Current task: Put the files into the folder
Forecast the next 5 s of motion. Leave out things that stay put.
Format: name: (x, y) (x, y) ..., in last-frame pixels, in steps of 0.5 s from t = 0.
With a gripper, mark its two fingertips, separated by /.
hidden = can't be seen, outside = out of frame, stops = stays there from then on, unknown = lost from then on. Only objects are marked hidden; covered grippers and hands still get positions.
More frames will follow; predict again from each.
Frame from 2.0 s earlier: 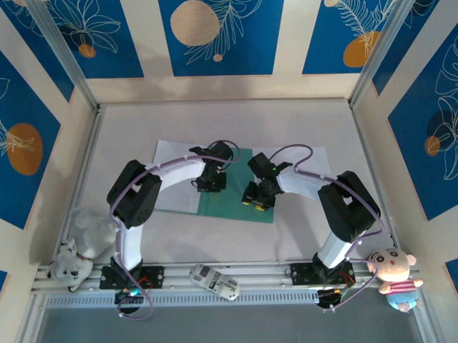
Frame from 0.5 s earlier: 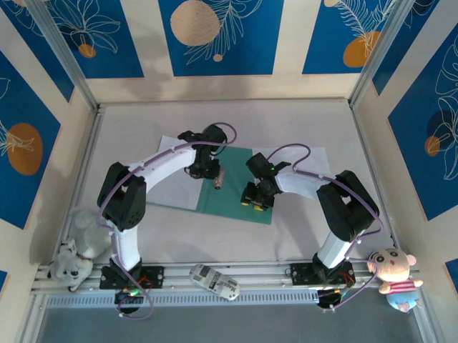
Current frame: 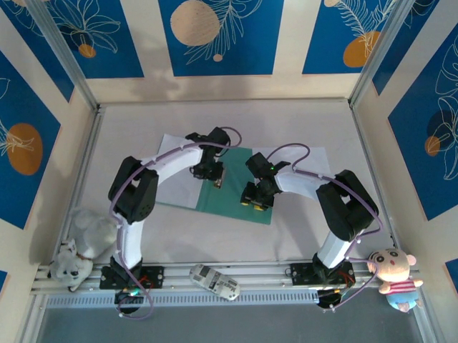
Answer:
green folder with metal clip: (213, 178) (214, 176) (214, 176) (213, 177) (211, 182) (209, 186) stops
white sheet of paper: (291, 171) (291, 171) (291, 171) (291, 171) (291, 171) (291, 171) (291, 171) (291, 171) (289, 171) (285, 177) (281, 182)
robot's left gripper: (210, 178)/(212, 178) (221, 154)/(223, 154) (201, 155)/(208, 155) (183, 186)/(192, 186) (181, 198)/(191, 196) (179, 209)/(188, 205) stops
robot's right gripper: (245, 203)/(255, 207) (245, 204)/(255, 207) (245, 204)/(255, 207) (246, 204)/(256, 207) (250, 204)/(260, 206) (249, 197)/(259, 200) (256, 179)/(266, 182) (259, 154)/(268, 158) (251, 161)/(260, 164) (247, 180)/(256, 181) (238, 191)/(247, 190)

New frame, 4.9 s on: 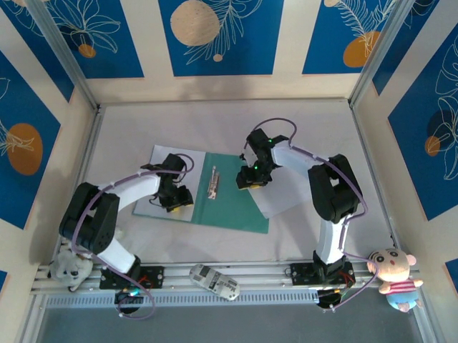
green folder with metal clip: (206, 189) (206, 189) (213, 185) (216, 183) stops
white sheet of paper: (281, 182) (281, 182) (280, 179) (277, 182) (276, 190) (276, 190) (276, 190) (275, 190) (275, 189) stops
robot's left gripper: (180, 208)/(189, 205) (181, 215)/(191, 212) (195, 216)/(205, 212) (197, 213)/(207, 210) (198, 210)/(208, 207) (217, 185)/(228, 184) (248, 177)/(258, 179) (256, 172)/(268, 176) (256, 176)/(267, 179) (255, 176)/(272, 182) (255, 176)/(273, 182)
robot's right gripper: (241, 188)/(250, 187) (242, 187)/(252, 187) (246, 176)/(256, 178) (240, 185)/(250, 186) (240, 197)/(249, 197) (278, 186)/(289, 192) (296, 194)/(305, 203) (294, 197)/(302, 205) (292, 196)/(299, 204) (291, 194)/(299, 202) (289, 190)/(296, 198)

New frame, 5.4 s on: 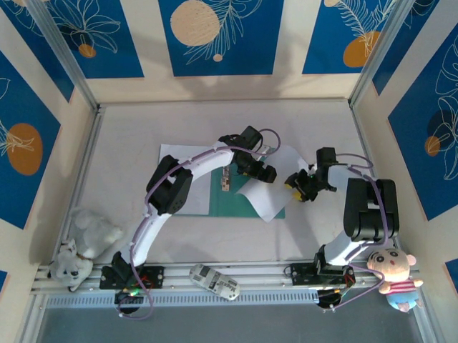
white sheet of paper: (273, 183) (273, 182) (271, 184) (271, 182) (270, 182) (269, 183) (268, 182) (268, 182) (271, 180) (269, 175) (267, 169)
robot's left gripper: (255, 176)/(273, 182) (257, 178)/(270, 181) (257, 183)/(266, 181) (261, 177)/(268, 173) (257, 179)/(263, 174) (256, 177)/(260, 173) (256, 177)/(260, 172) (256, 177)/(260, 172) (255, 179)/(259, 174) (253, 180)/(257, 175) (242, 178)/(249, 168)
robot's right gripper: (286, 186)/(293, 194) (285, 180)/(292, 188) (287, 173)/(294, 182) (283, 178)/(286, 188) (282, 181)/(284, 192) (284, 194)/(284, 207) (279, 194)/(280, 209) (277, 187)/(277, 200) (280, 178)/(280, 190) (283, 182)/(283, 187) (285, 172)/(285, 172)

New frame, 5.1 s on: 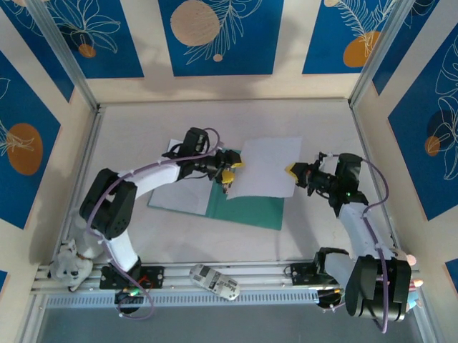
white sheet of paper: (266, 168) (259, 171) (251, 173) (251, 180) (257, 187) (259, 186) (259, 186) (257, 185) (257, 185) (258, 184) (259, 180)
robot's left gripper: (237, 176)/(244, 165) (211, 184)/(221, 173) (200, 189)/(212, 179) (198, 191)/(211, 181) (198, 191)/(211, 181) (198, 193)/(211, 184) (198, 194)/(211, 184) (198, 195)/(210, 185) stops
robot's right gripper: (286, 168)/(287, 169) (278, 155)/(278, 155) (259, 144)/(259, 145) (272, 185)/(272, 186) (280, 189)/(280, 189) (277, 187)/(277, 187) (279, 182)/(279, 182) (277, 178)/(277, 178) (274, 182)/(274, 183) (278, 178)/(278, 178) (277, 172)/(277, 173)

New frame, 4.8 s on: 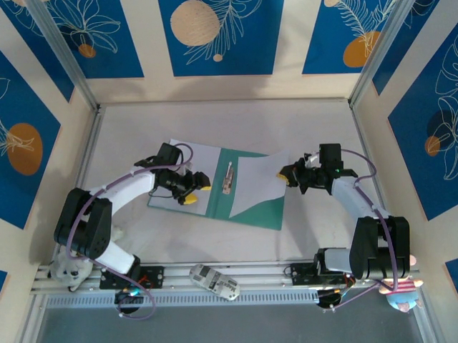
white sheet of paper: (259, 182) (260, 177) (252, 154) (236, 149) (251, 188) (255, 193) (254, 188) stops
robot's left gripper: (197, 198)/(210, 188) (197, 199)/(210, 189) (197, 199)/(210, 189) (197, 198)/(209, 189) (196, 201)/(209, 191) (195, 204)/(208, 194) (195, 205)/(208, 195) stops
robot's right gripper: (277, 175)/(277, 175) (276, 168)/(276, 168) (266, 148)/(266, 148) (251, 143)/(251, 143) (272, 192)/(272, 192) (275, 194)/(275, 195) (274, 189)/(274, 189) (273, 189)/(273, 189) (273, 188)/(273, 188) (273, 189)/(273, 189) (271, 188)/(276, 194)

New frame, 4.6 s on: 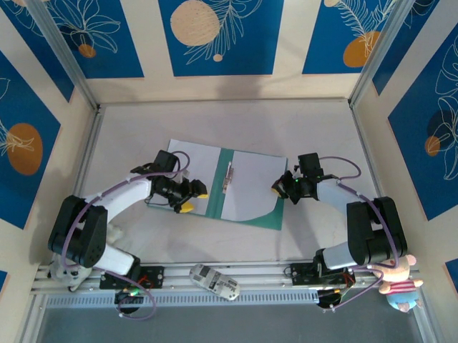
robot's left gripper: (193, 207)/(206, 197) (193, 207)/(206, 197) (193, 208)/(207, 197) (193, 208)/(207, 197) (190, 204)/(205, 195) (189, 200)/(205, 194) (193, 204)/(208, 198) (194, 207)/(212, 200) (211, 164)/(229, 161) (223, 154)/(238, 151) (226, 159)/(240, 156)
robot's right gripper: (273, 189)/(273, 189) (272, 188)/(277, 194) (276, 190)/(283, 197) (278, 190)/(286, 197) (279, 185)/(286, 192) (282, 182)/(290, 189) (283, 182)/(290, 189) (282, 183)/(290, 191) (272, 193)/(279, 199) stops

